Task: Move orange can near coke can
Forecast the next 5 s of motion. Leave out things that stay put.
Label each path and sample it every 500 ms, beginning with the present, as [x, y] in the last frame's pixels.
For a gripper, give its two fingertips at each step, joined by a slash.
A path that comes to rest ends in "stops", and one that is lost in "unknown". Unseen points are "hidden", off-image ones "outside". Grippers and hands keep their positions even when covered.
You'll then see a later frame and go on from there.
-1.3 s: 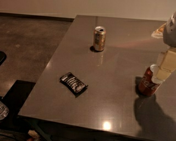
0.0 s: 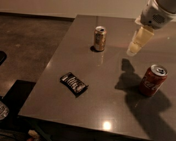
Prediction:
orange can: [100, 39] [100, 39] [100, 39] [100, 39] [100, 39] [100, 39] [100, 39] [100, 38] [104, 37] [111, 38] [118, 43]
robot gripper: [130, 54]/[136, 21] [118, 48]/[130, 21] [109, 45]/[123, 22] [102, 45]/[118, 23] [97, 44]/[113, 23] [95, 42]/[110, 24] [93, 40]/[105, 28] [95, 38]/[102, 30] [100, 37]/[105, 30] [106, 37]/[111, 31] [113, 42]/[118, 35]

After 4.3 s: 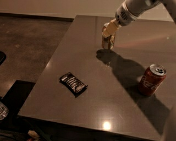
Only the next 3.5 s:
orange can: [109, 36] [116, 41] [123, 46] [128, 51] [131, 55] [134, 58] [135, 62] [136, 65]
robot gripper: [104, 36]/[109, 29] [111, 41]/[116, 34] [117, 46]/[122, 38] [123, 50]/[127, 42] [125, 54]/[130, 46] [128, 58]/[133, 49] [127, 61]/[138, 48] [123, 64]/[145, 45]

